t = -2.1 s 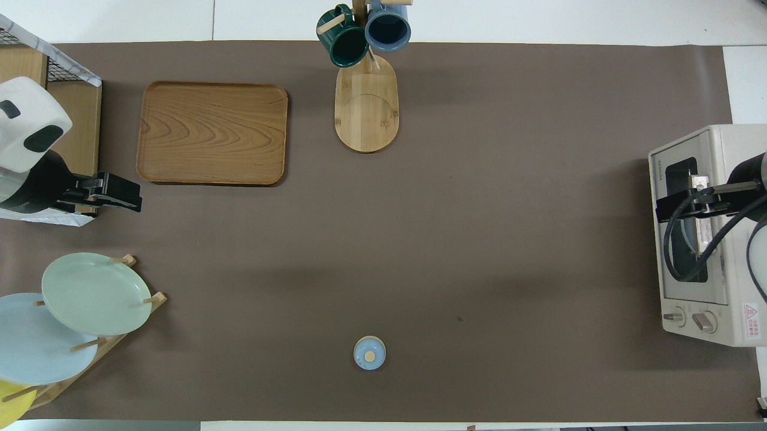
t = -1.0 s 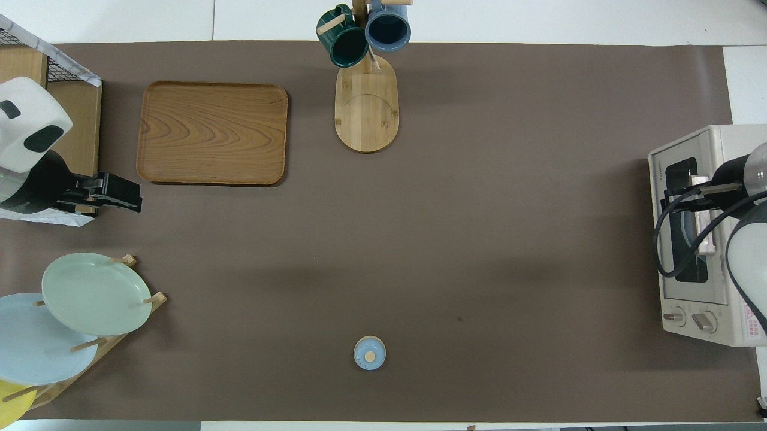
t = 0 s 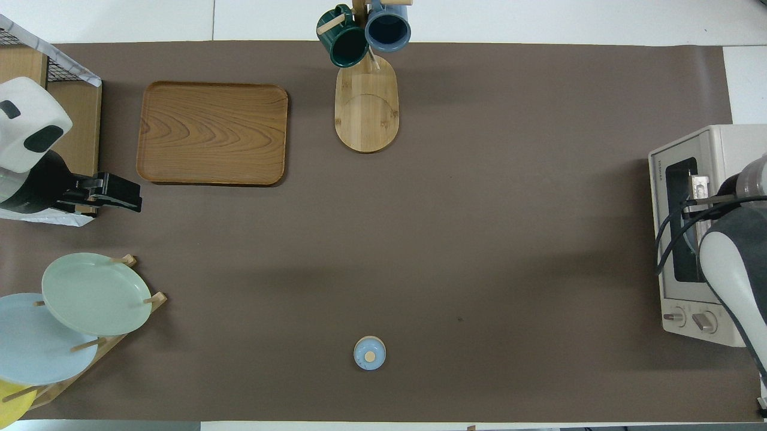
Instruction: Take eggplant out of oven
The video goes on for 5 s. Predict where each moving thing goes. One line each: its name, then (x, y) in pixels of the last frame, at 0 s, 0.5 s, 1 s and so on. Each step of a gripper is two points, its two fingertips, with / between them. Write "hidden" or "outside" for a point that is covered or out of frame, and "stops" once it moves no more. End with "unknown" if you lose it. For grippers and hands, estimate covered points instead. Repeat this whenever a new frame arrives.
toaster oven door: (684, 221) (684, 221) (682, 221) (668, 222) (638, 223) (626, 226) stops
robot's right gripper: (701, 214)/(700, 215) (705, 217)/(704, 217) (701, 219)/(700, 219) (669, 218)/(669, 218) (596, 218)/(595, 219) (580, 220)/(580, 221) (575, 223)/(574, 223) (559, 223)/(559, 223) (600, 229)/(592, 230) (648, 235)/(639, 236) (652, 232)/(641, 233)

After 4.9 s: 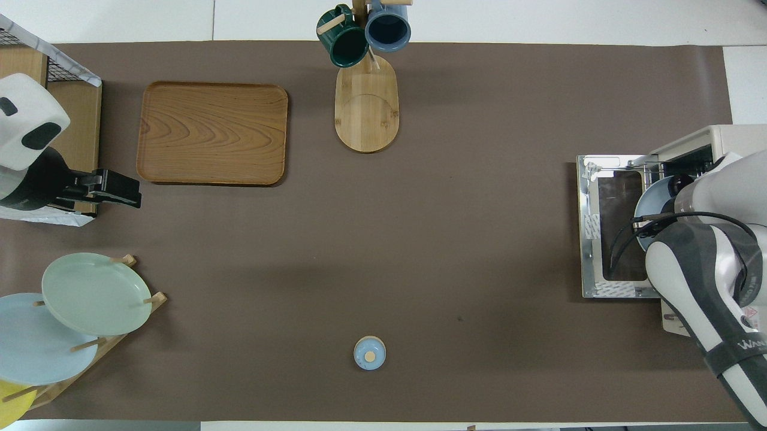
light blue plate: (682, 225) (682, 225) (682, 225) (682, 225) (682, 225) (682, 225) (684, 221) (611, 194) (449, 217) (377, 249) (385, 236)
dark purple eggplant: (689, 215) (689, 215) hidden hidden hidden (689, 215) (692, 212) hidden (472, 208) (387, 246) (401, 237)
robot's left gripper: (133, 198)/(70, 200) (133, 198)/(70, 200) (133, 198)/(70, 199) (133, 197)/(70, 199) (133, 197)/(71, 199) (134, 198)/(71, 199) (134, 197)/(71, 198) (134, 197)/(71, 198) (133, 195)/(70, 196) (123, 191)/(60, 194) (117, 188)/(54, 192)
robot's right gripper: (652, 232)/(643, 233) (651, 231)/(640, 232) (642, 227)/(631, 229) (633, 228)/(623, 229) (644, 226)/(617, 230) (646, 231)/(627, 234) (641, 234)/(639, 234) (563, 214)/(562, 214) (404, 229)/(403, 230) (336, 255)/(335, 255) (357, 216)/(336, 217)

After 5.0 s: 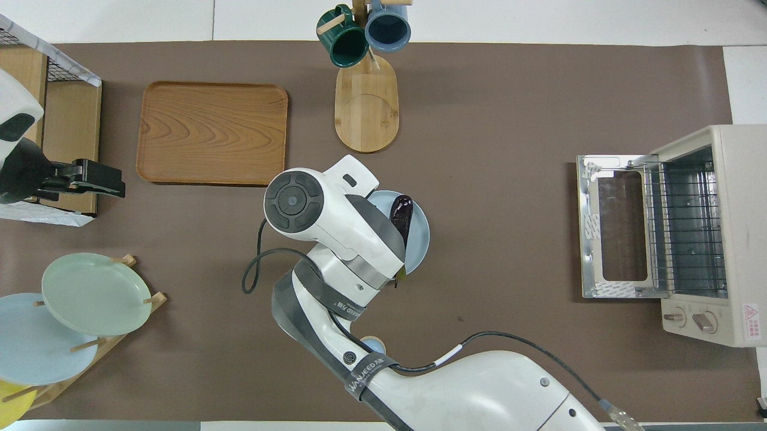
toaster oven door: (621, 226) (621, 226) (621, 226) (621, 226) (621, 226) (621, 226) (643, 224) (673, 221) (684, 221) stops
dark purple eggplant: (401, 237) hidden (401, 237) (401, 237) (401, 237) (401, 237) (399, 237) (383, 228) (343, 206) (222, 142) (209, 125)
robot's left gripper: (117, 188)/(54, 192) (126, 185)/(64, 188) (253, 190)/(200, 189) (371, 206)/(325, 208) (407, 230)/(364, 229) (413, 235)/(371, 233) (410, 236)/(378, 235) (402, 235)/(385, 234) (352, 204)/(333, 205) (229, 144)/(210, 146) (216, 126)/(200, 128)
robot's right gripper: (357, 216)/(336, 217) (445, 198)/(440, 198) (532, 216)/(531, 216) (562, 232)/(562, 232) (569, 232)/(568, 232) (575, 233)/(575, 233) (589, 230)/(588, 230) (656, 225)/(656, 225) (704, 224)/(703, 224) (709, 230)/(693, 233) (704, 218)/(678, 223)

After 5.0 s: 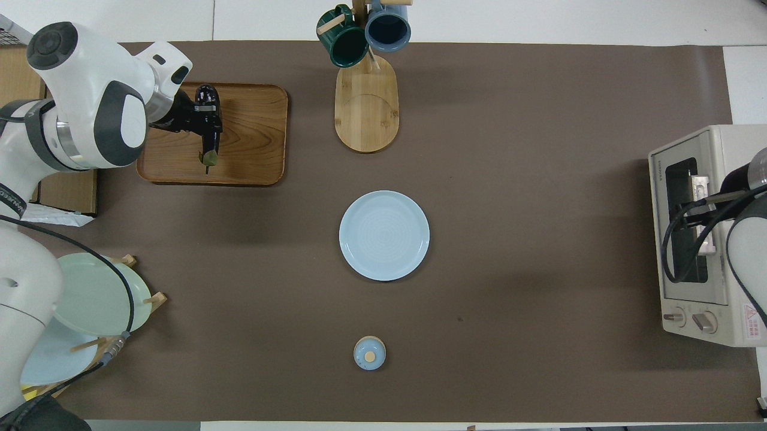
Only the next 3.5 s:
dark purple eggplant: (209, 125) (214, 126) (238, 130) (259, 131) (267, 131) stops
robot's left gripper: (216, 126)/(200, 128) (223, 129)/(207, 131) (222, 116)/(182, 122) (163, 112)/(112, 118) (124, 162)/(61, 166) (132, 189)/(70, 193) stops
robot's right gripper: (704, 218)/(678, 223) (712, 213)/(655, 223) (726, 201)/(665, 211) (729, 182)/(667, 193) (727, 179)/(665, 189) stops

